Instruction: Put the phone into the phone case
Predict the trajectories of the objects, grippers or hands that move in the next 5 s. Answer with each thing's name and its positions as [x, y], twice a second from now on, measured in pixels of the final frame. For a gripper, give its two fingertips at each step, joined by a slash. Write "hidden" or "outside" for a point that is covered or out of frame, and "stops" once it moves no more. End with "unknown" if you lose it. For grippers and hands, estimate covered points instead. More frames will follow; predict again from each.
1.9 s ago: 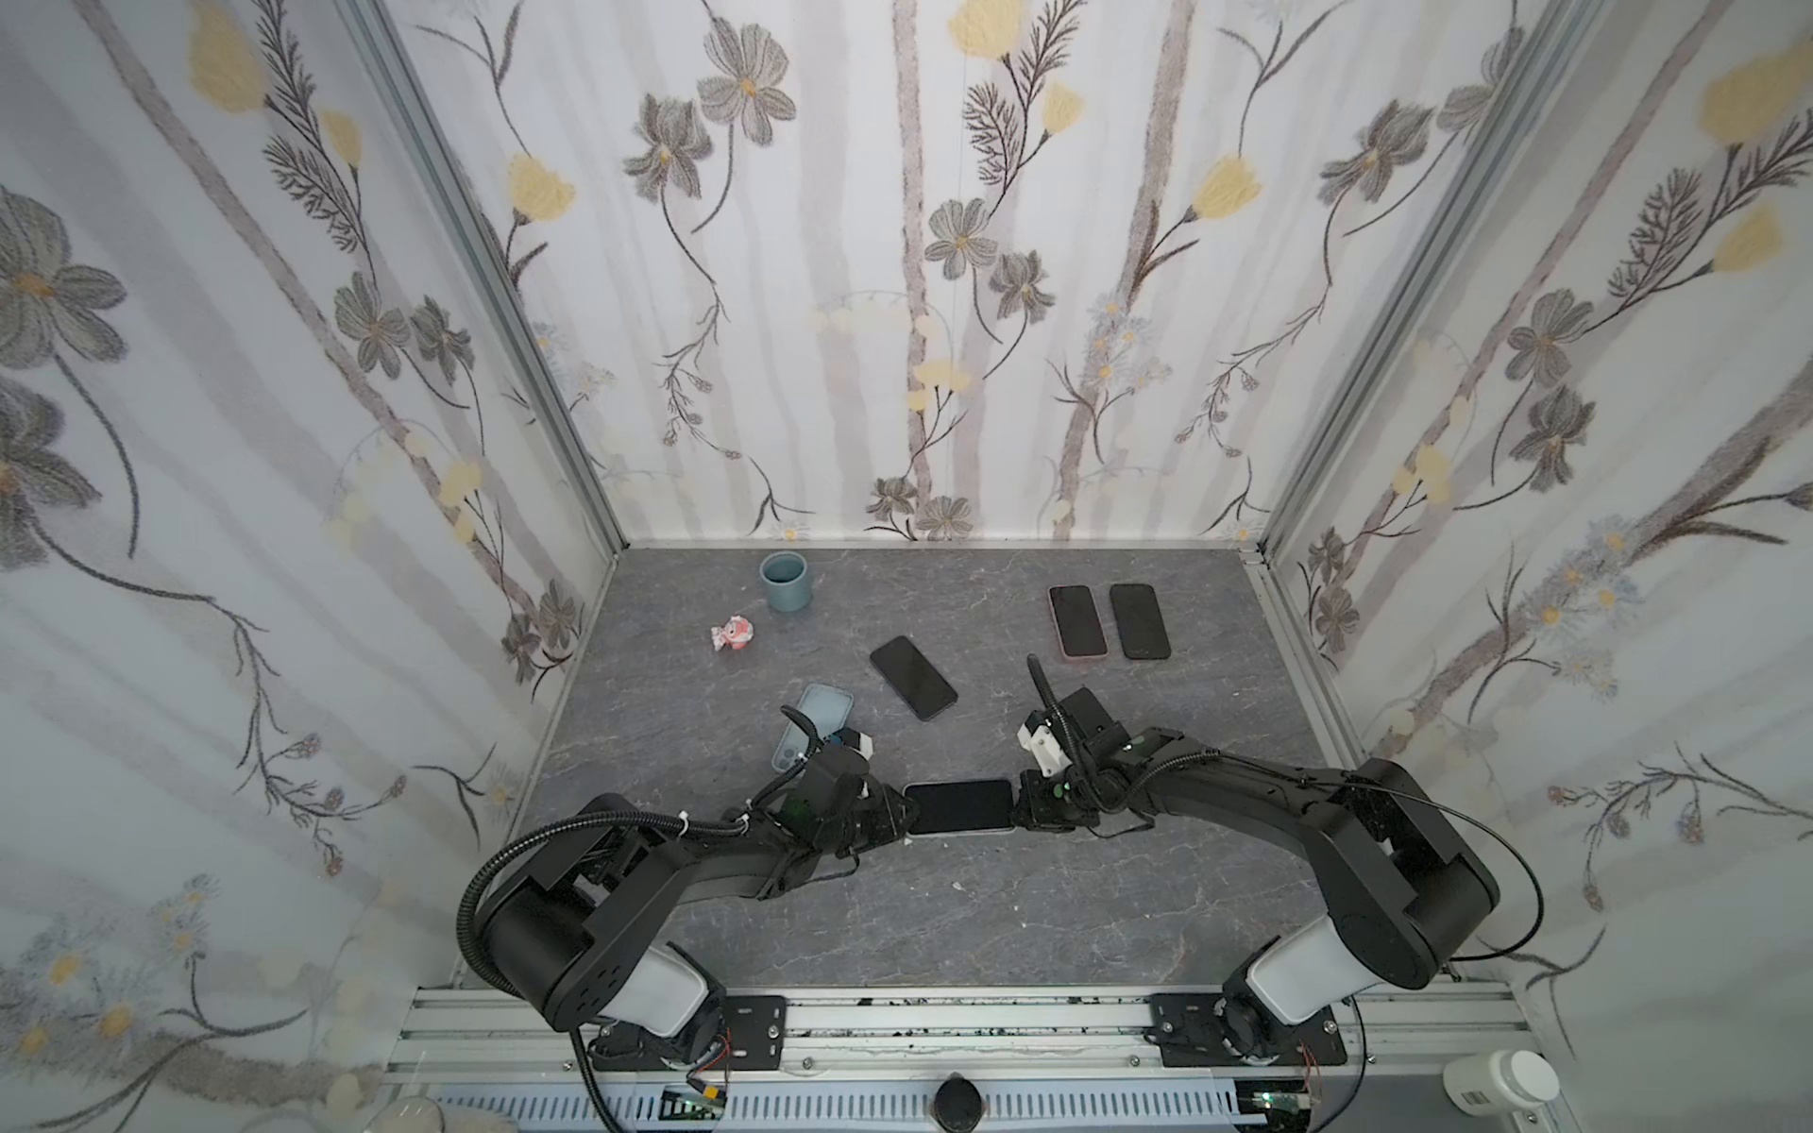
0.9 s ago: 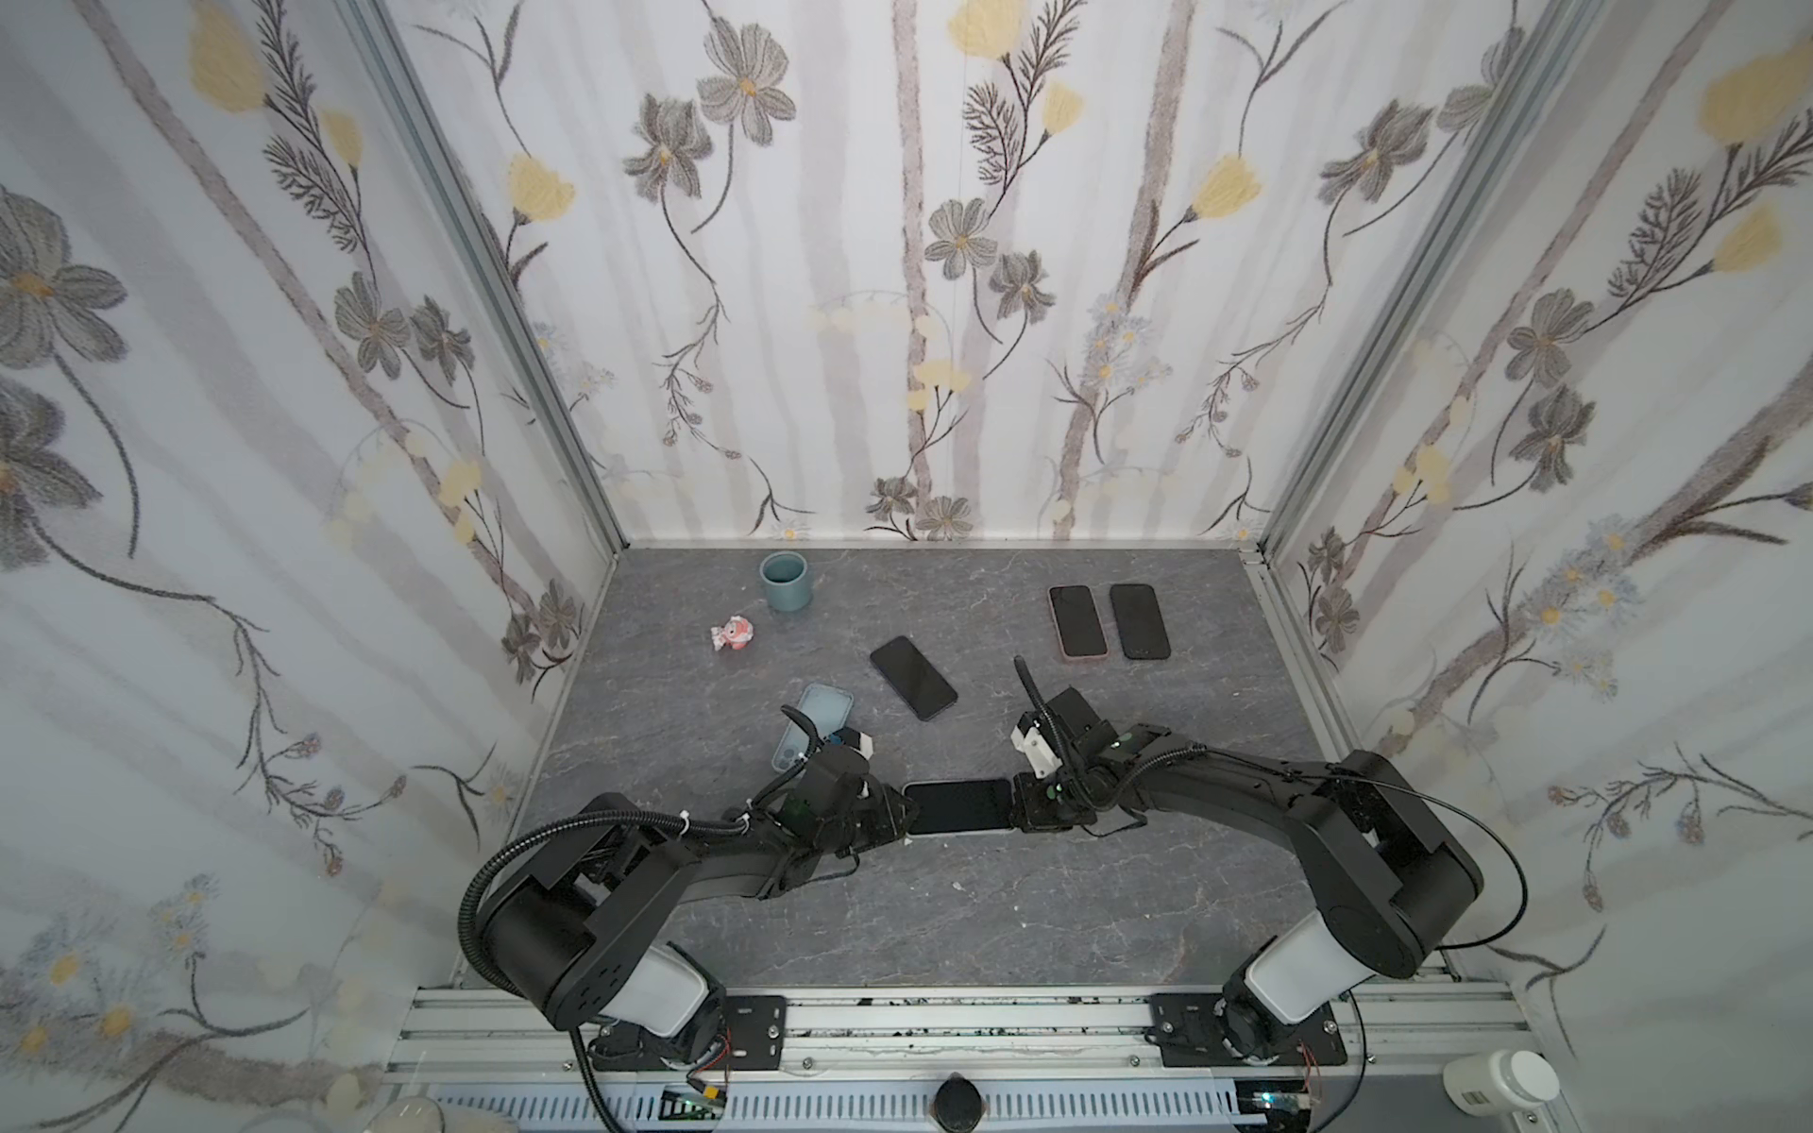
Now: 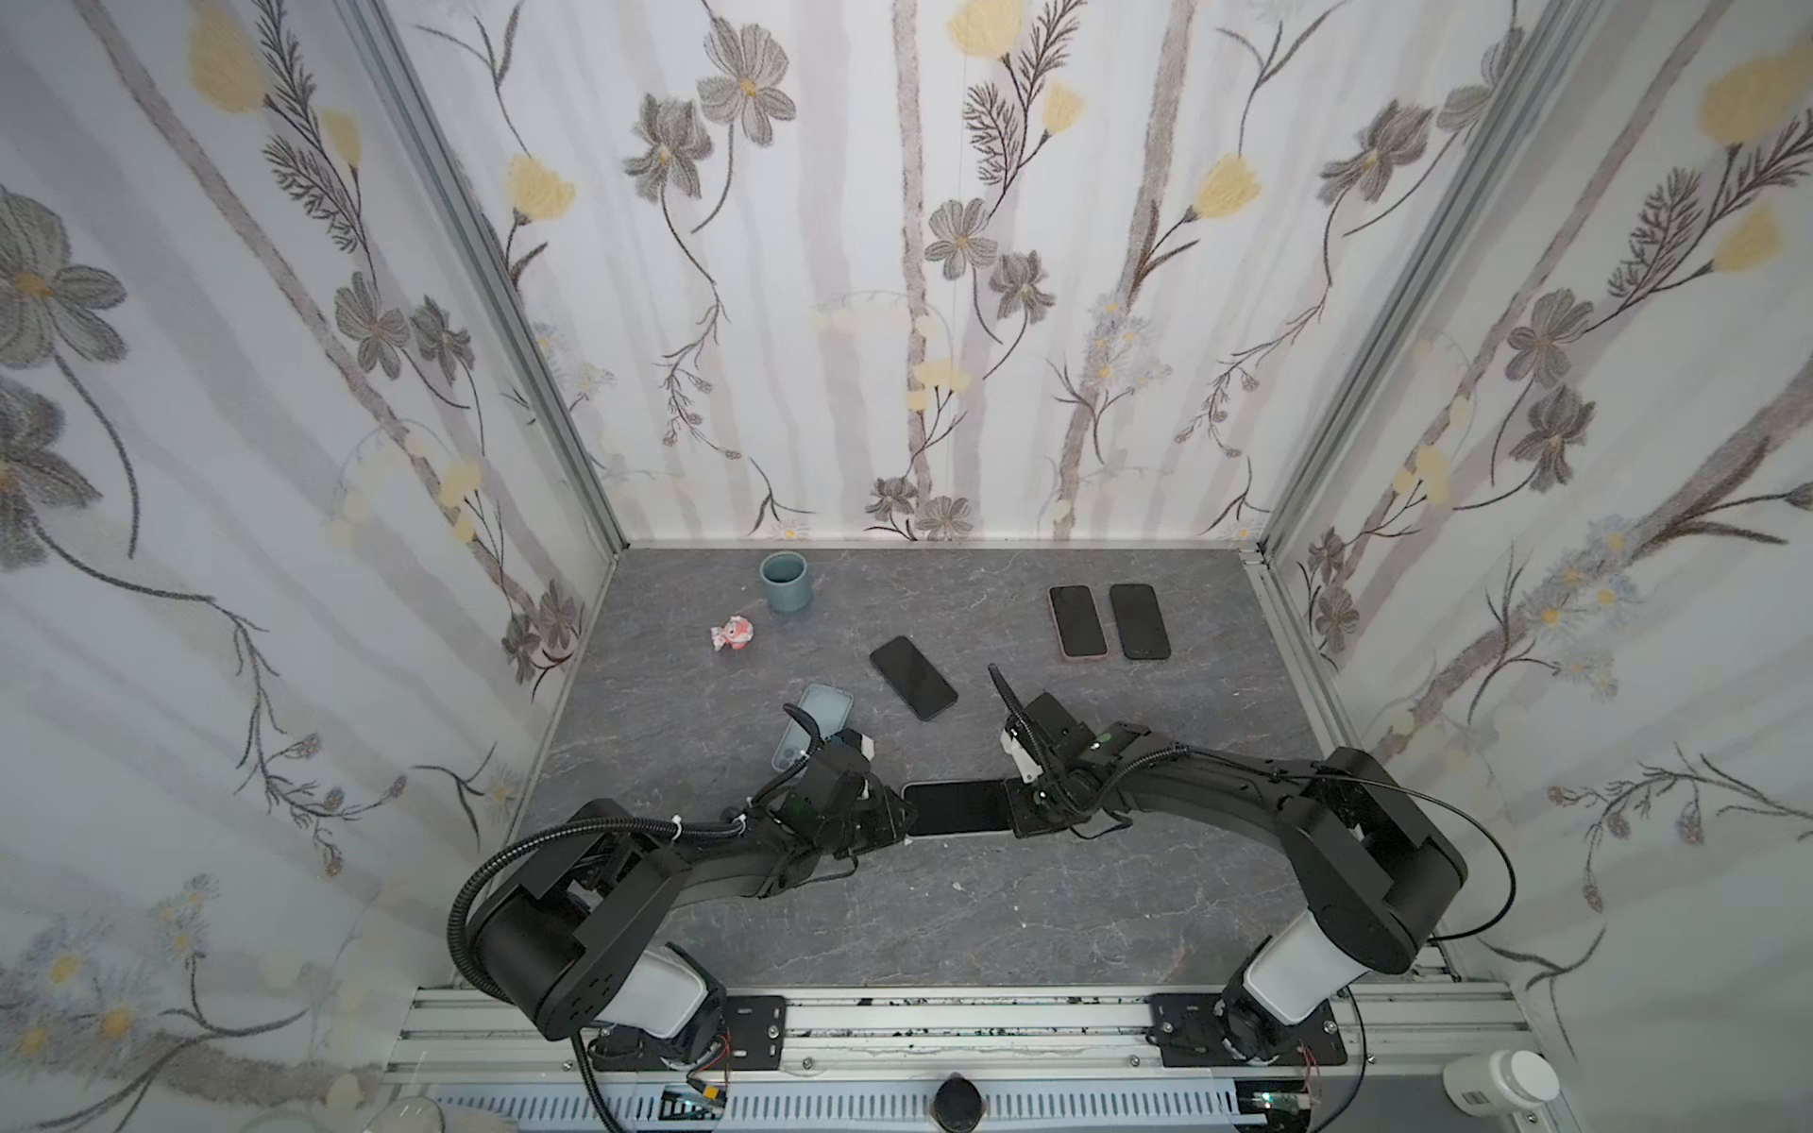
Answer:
robot's left gripper: [899, 819]/[914, 813] [894, 806]/[909, 801] [894, 801]/[911, 795] [903, 806]/[920, 800] [908, 804]/[926, 799] [912, 800]/[931, 795] stops
robot's right gripper: [1011, 825]/[1020, 824] [1008, 797]/[1023, 794] [999, 786]/[1018, 784] [1004, 819]/[1019, 817] [982, 824]/[998, 822] [1003, 809]/[1021, 808] [1025, 810]/[1045, 810] [1019, 831]/[1036, 830] [1026, 815]/[1045, 815] [1032, 797]/[1040, 797] [1033, 798]/[1036, 798]

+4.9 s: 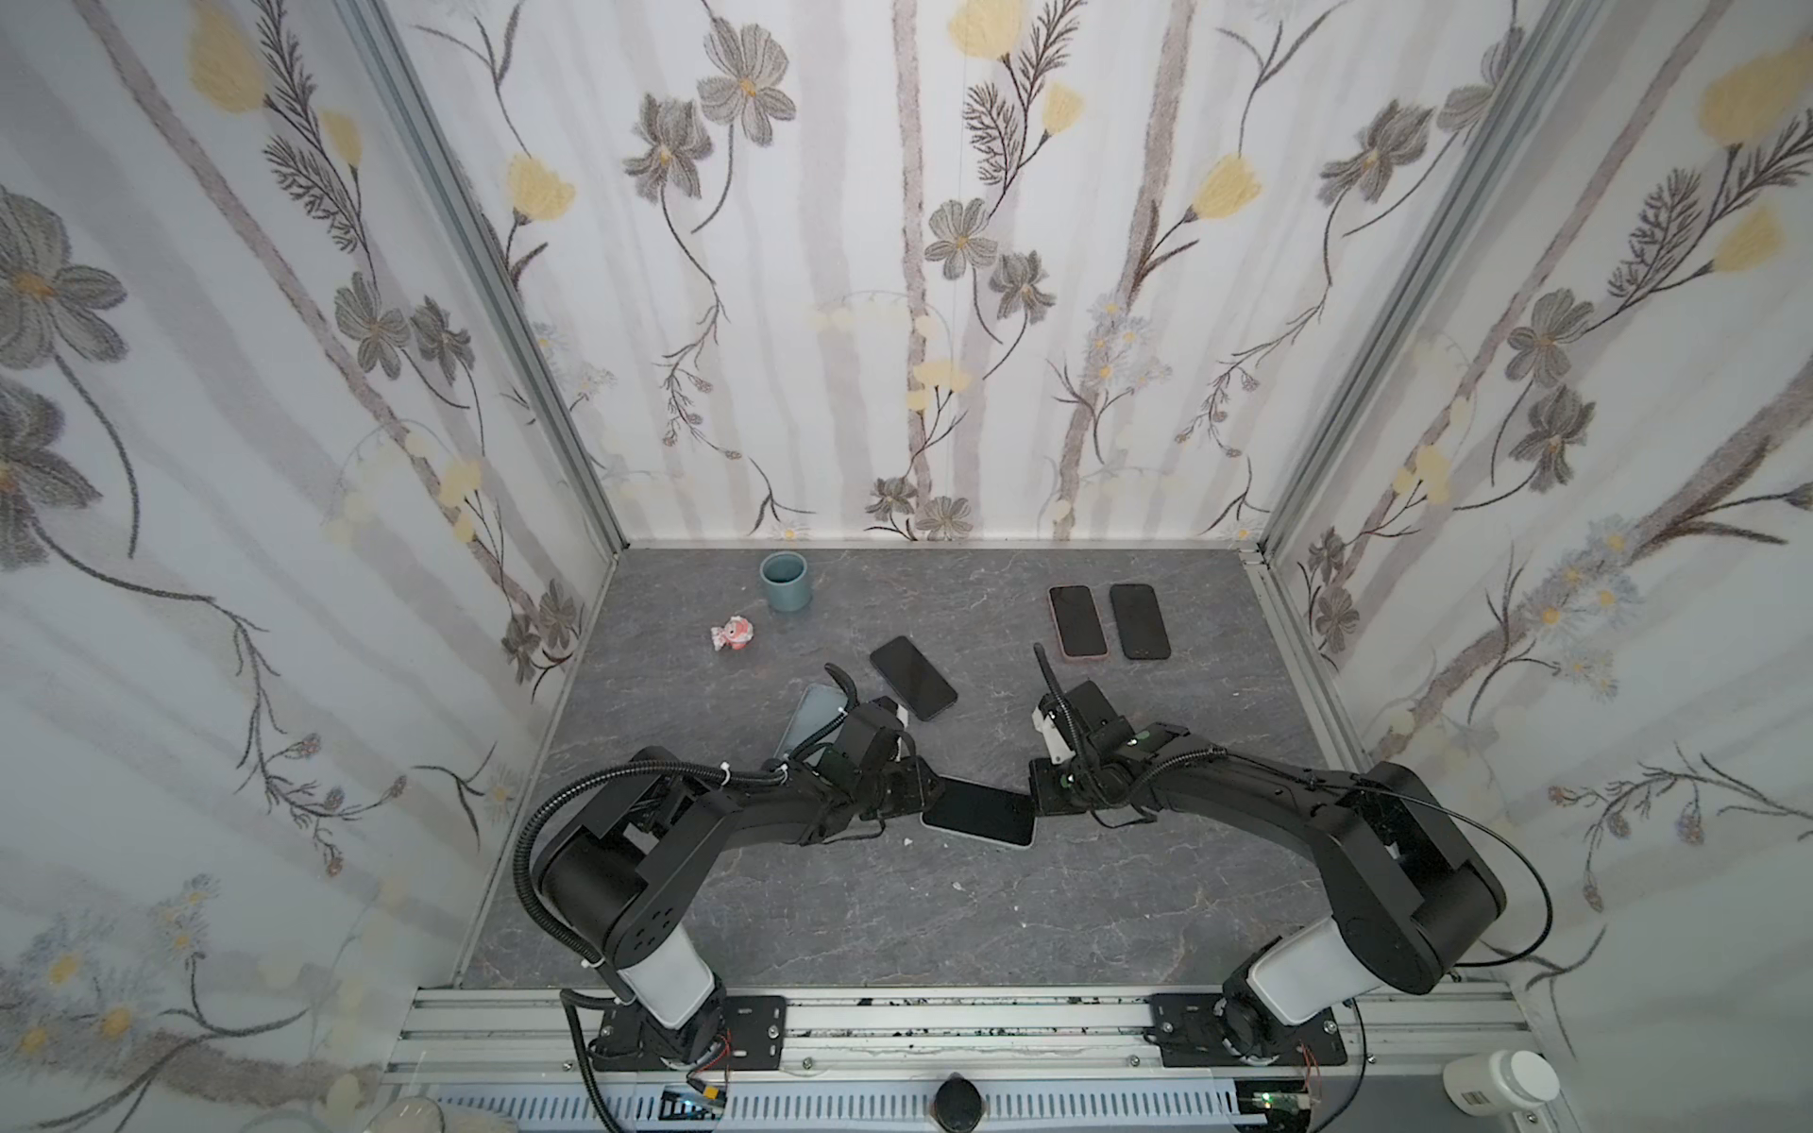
phone in white case: [977, 813] [977, 813] [977, 813] [977, 813] [977, 813] [977, 813] [977, 813] [977, 813] [977, 813] [983, 789] [992, 748]
robot's left gripper: [923, 791]/[942, 787] [923, 792]/[942, 788] [924, 793]/[943, 789] [924, 793]/[943, 789] [924, 793]/[943, 789] [916, 723]/[937, 721] [851, 695]/[889, 713] [872, 747]/[913, 821] [890, 790]/[918, 874] stops
robot's right gripper: [1033, 798]/[1036, 798] [1031, 803]/[1037, 803] [1032, 814]/[1039, 813] [1030, 814]/[1037, 812] [1016, 808]/[1026, 803] [995, 749]/[1036, 733] [987, 749]/[1037, 701] [978, 821]/[1005, 754] [983, 846]/[1006, 782] [981, 849]/[1000, 795] [1005, 819]/[1029, 783]

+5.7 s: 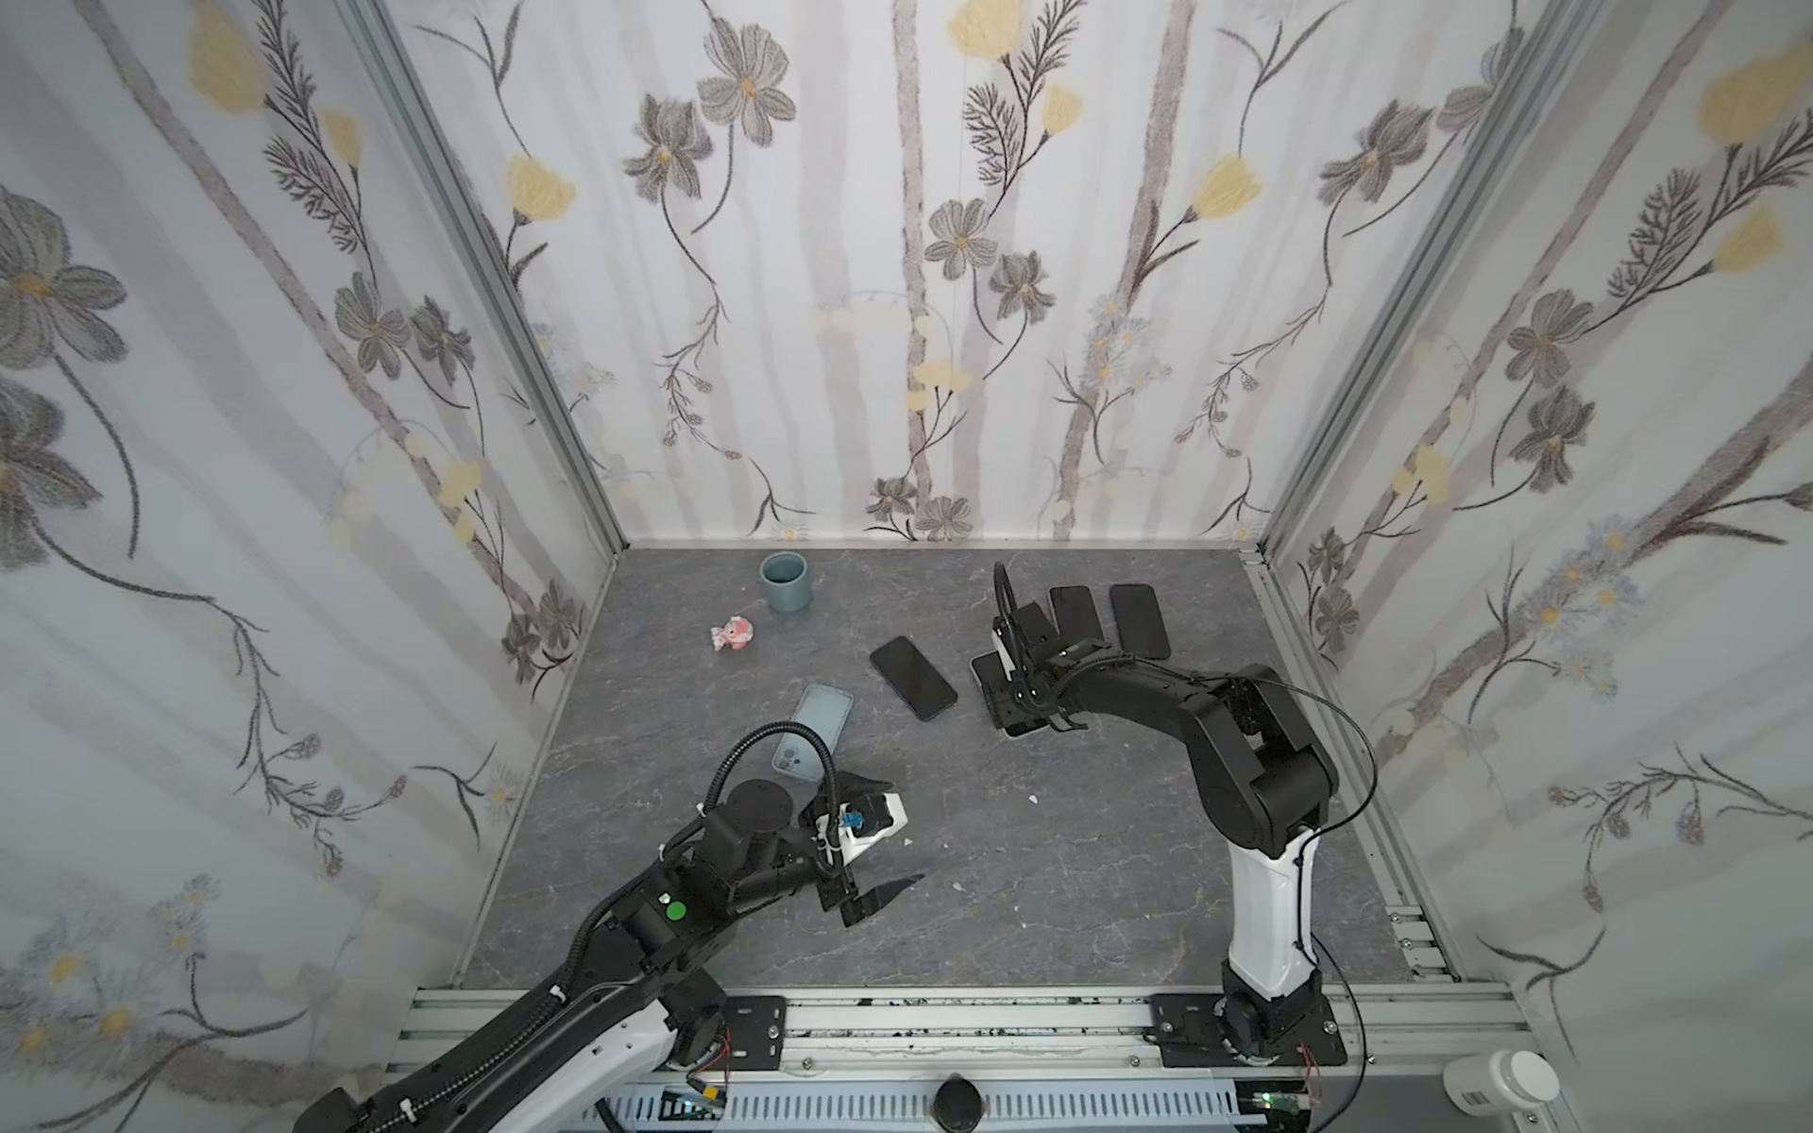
phone in white case: [1006, 691] [1000, 644] [1000, 625] stops
black phone with blue edge: [912, 677] [912, 677] [912, 677] [912, 677] [912, 677] [912, 677] [912, 677] [912, 678] [919, 690] [953, 740] [960, 748]
robot's left gripper: [892, 792]/[920, 875] [892, 791]/[921, 874] [892, 791]/[922, 874] [877, 770]/[917, 847] [779, 701]/[852, 736] [727, 687]/[801, 687] [735, 700]/[802, 698] [734, 700]/[802, 698] [733, 701]/[802, 700] [752, 698]/[818, 698] [784, 694]/[846, 692]
robot's right gripper: [996, 706]/[1036, 694] [989, 651]/[1030, 645] [980, 634]/[1025, 629] [973, 641]/[1029, 633] [949, 616]/[1009, 602] [904, 661]/[958, 635] [896, 688]/[946, 661] [900, 697]/[940, 672] [908, 702]/[941, 681] [949, 761]/[982, 738] [955, 772]/[988, 748]

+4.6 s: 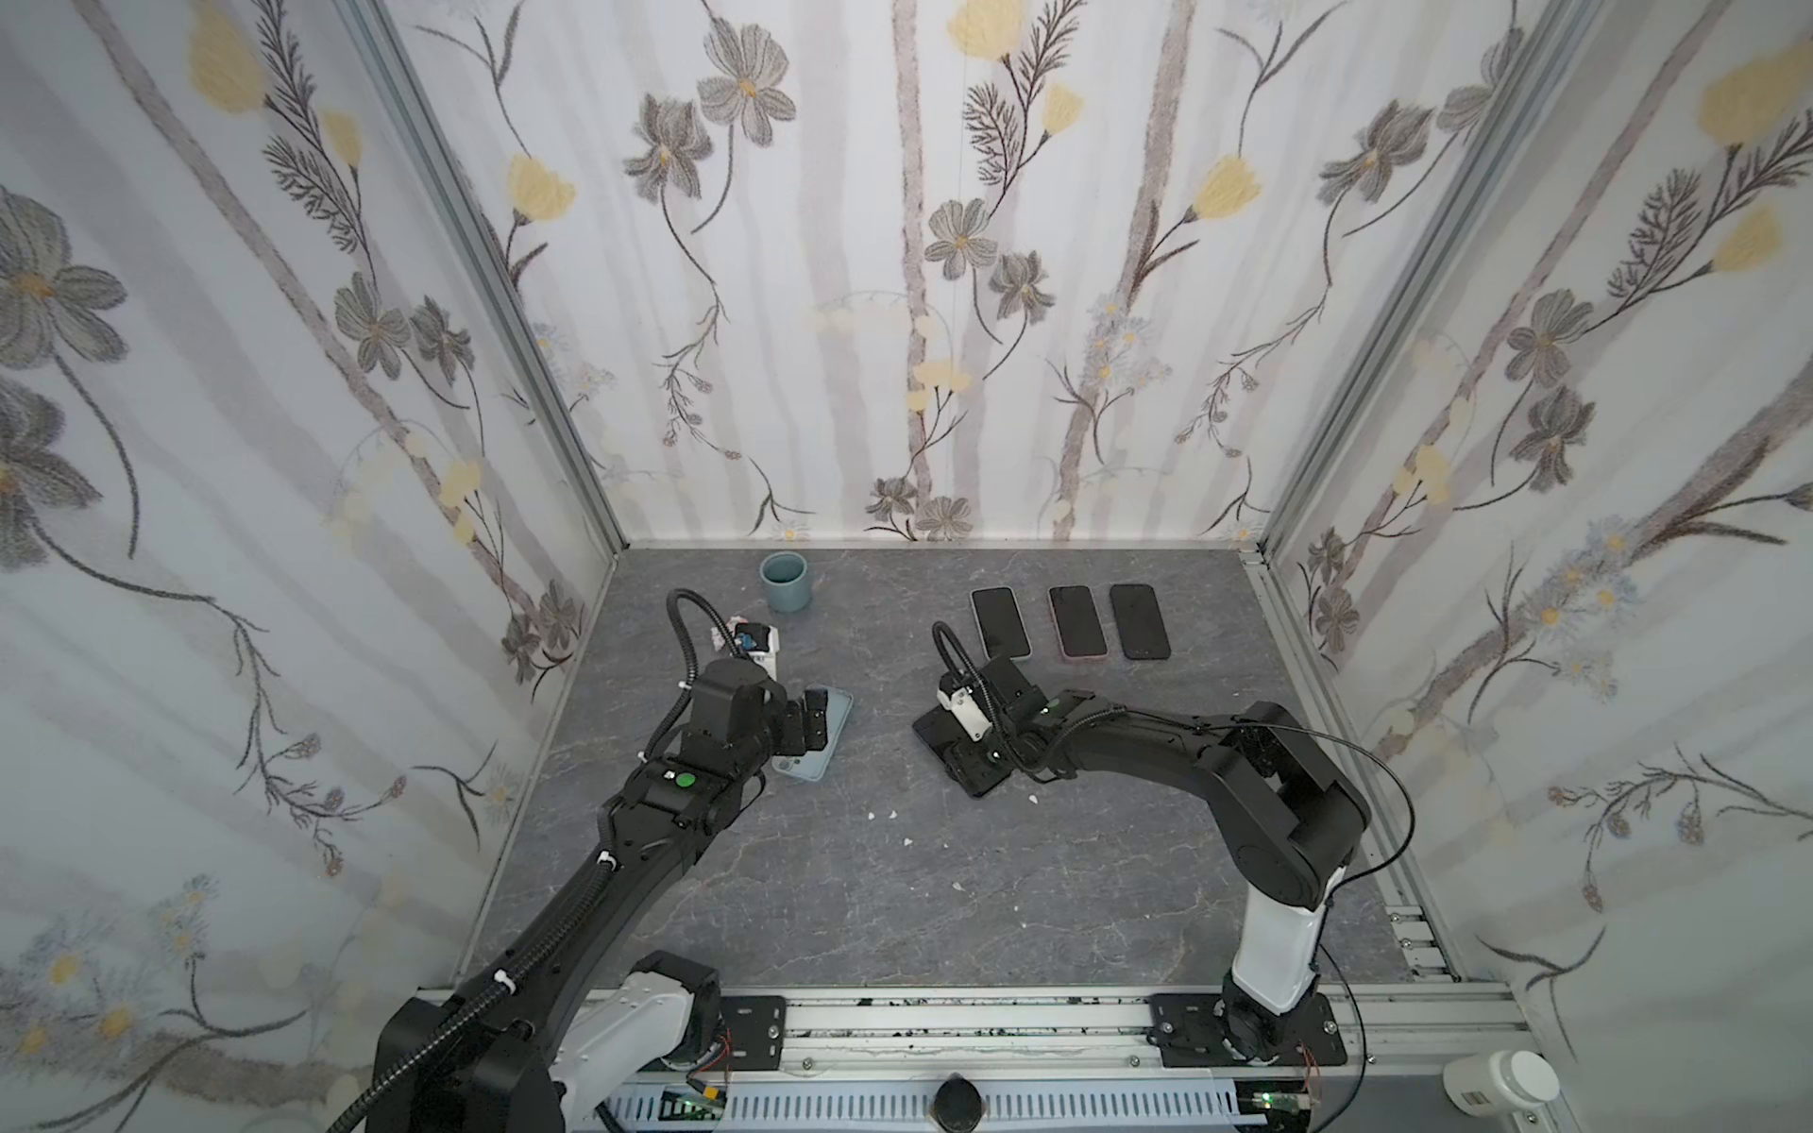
black phone with blue edge: [960, 751] [960, 748] [942, 732] [914, 729] [912, 725] [905, 721] [904, 692] [890, 654] [896, 664] [911, 662] [926, 654]
robot's left gripper: [759, 696]/[825, 696] [793, 690]/[853, 688] [849, 692]/[894, 684] [882, 708]/[912, 702] [895, 713]/[905, 711] [902, 709]/[904, 708] [886, 676]/[889, 676] [857, 637]/[858, 638] [852, 651]/[853, 653] [858, 666]/[858, 669] [820, 623]/[840, 654]
robot's right gripper: [953, 769]/[986, 745] [954, 769]/[987, 744] [944, 765]/[975, 734] [914, 767]/[942, 729] [910, 768]/[937, 728] [908, 768]/[942, 721] [907, 727]/[958, 671] [965, 663]/[999, 631] [961, 675]/[974, 642] [953, 685]/[953, 683] [976, 669]/[976, 665]

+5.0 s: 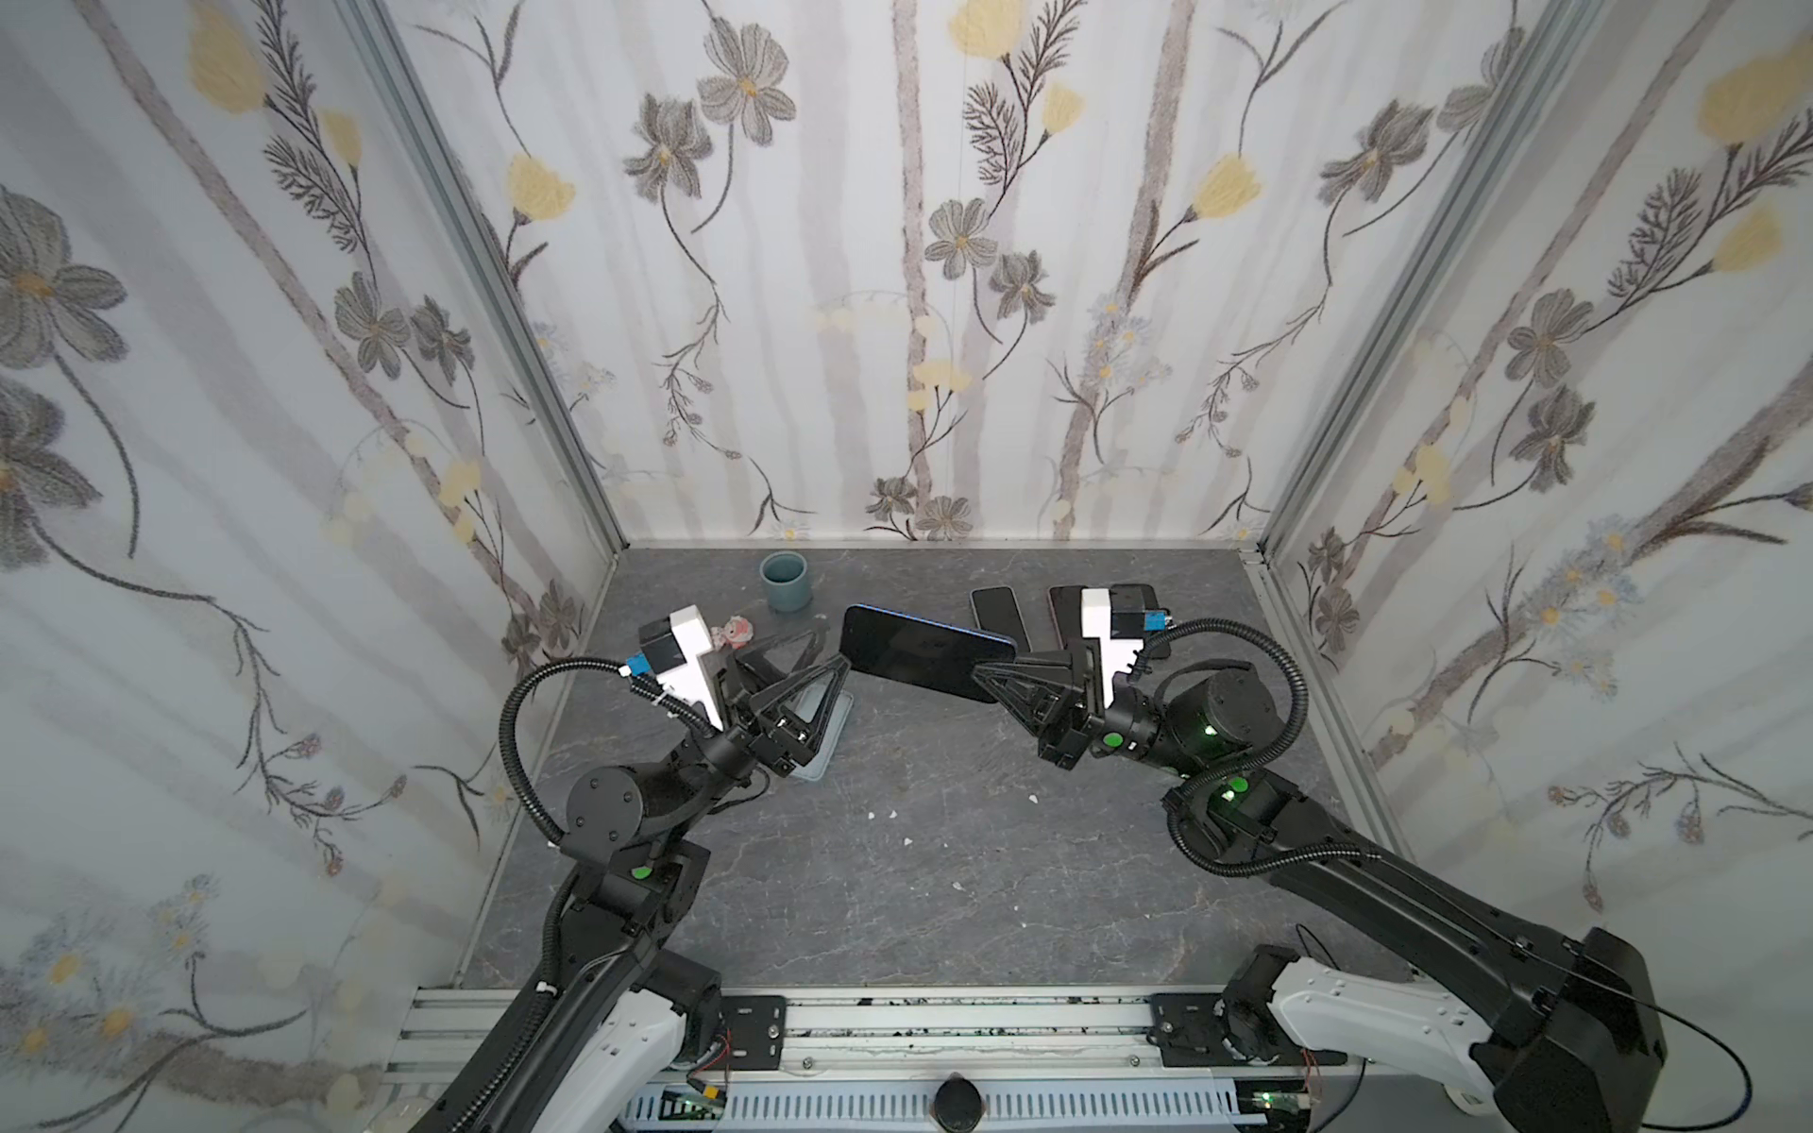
black phone with blue edge: [926, 654] [974, 657] [994, 688] [992, 706] [991, 708] [992, 704] [1007, 694] [1017, 677] [1016, 676] [986, 697] [988, 719]
light blue phone case: [813, 731] [813, 731] [813, 731] [814, 731] [822, 733] [855, 739] [900, 773] [913, 787] [921, 786] stops
robot's left gripper: [820, 623]/[840, 654] [793, 653]/[829, 639] [815, 701]/[850, 676] [828, 720]/[860, 693] [847, 695]/[882, 674] [907, 714]/[943, 707] [978, 771]/[1014, 781] [977, 774]/[1012, 789] [885, 770]/[920, 768] [854, 788]/[873, 784] [871, 798]/[882, 795]
robot's right gripper: [976, 669]/[976, 665] [1012, 674]/[1015, 670] [1026, 704]/[1028, 701] [1027, 725]/[1030, 721] [1028, 726]/[1030, 722] [1027, 721]/[1029, 717] [1043, 711]/[1046, 708] [1049, 698]/[1052, 695] [1078, 659]/[1082, 658] [991, 697]/[995, 696] [976, 742]/[979, 741]

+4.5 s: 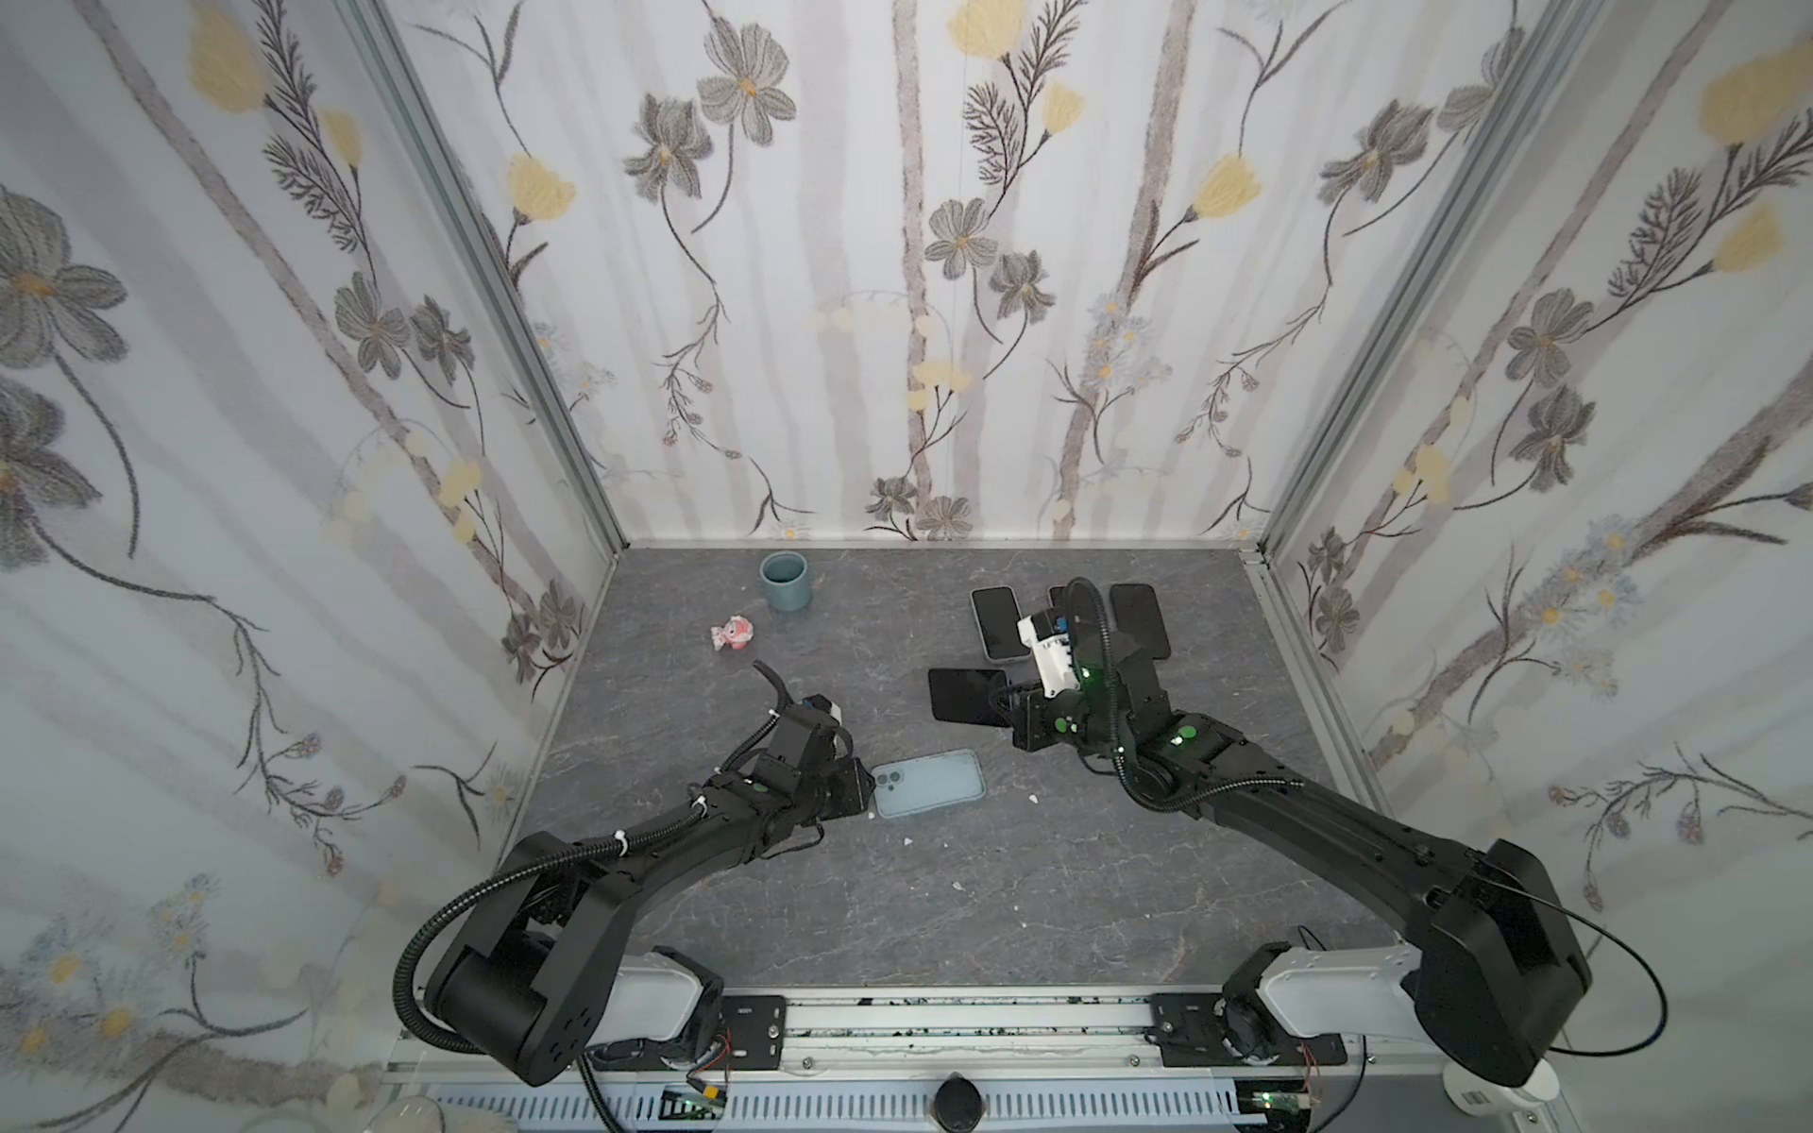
black phone with blue edge: [986, 697] [988, 719] [990, 740] [992, 762] [965, 771] [957, 773] stops
robot's left gripper: [854, 788]/[873, 784] [871, 798]/[882, 795] [888, 794]/[901, 792] [896, 777]/[912, 775] [888, 775]/[905, 772] [889, 784]/[906, 782] stops
robot's right gripper: [991, 697]/[995, 696] [976, 742]/[979, 741] [989, 765]/[992, 765] [1005, 762]/[1008, 762] [986, 768]/[989, 769] [979, 768]/[981, 770] [976, 771]/[978, 772] [974, 773]/[976, 774] [976, 777]/[978, 778] [983, 785]/[993, 790] [982, 784]/[1000, 790]

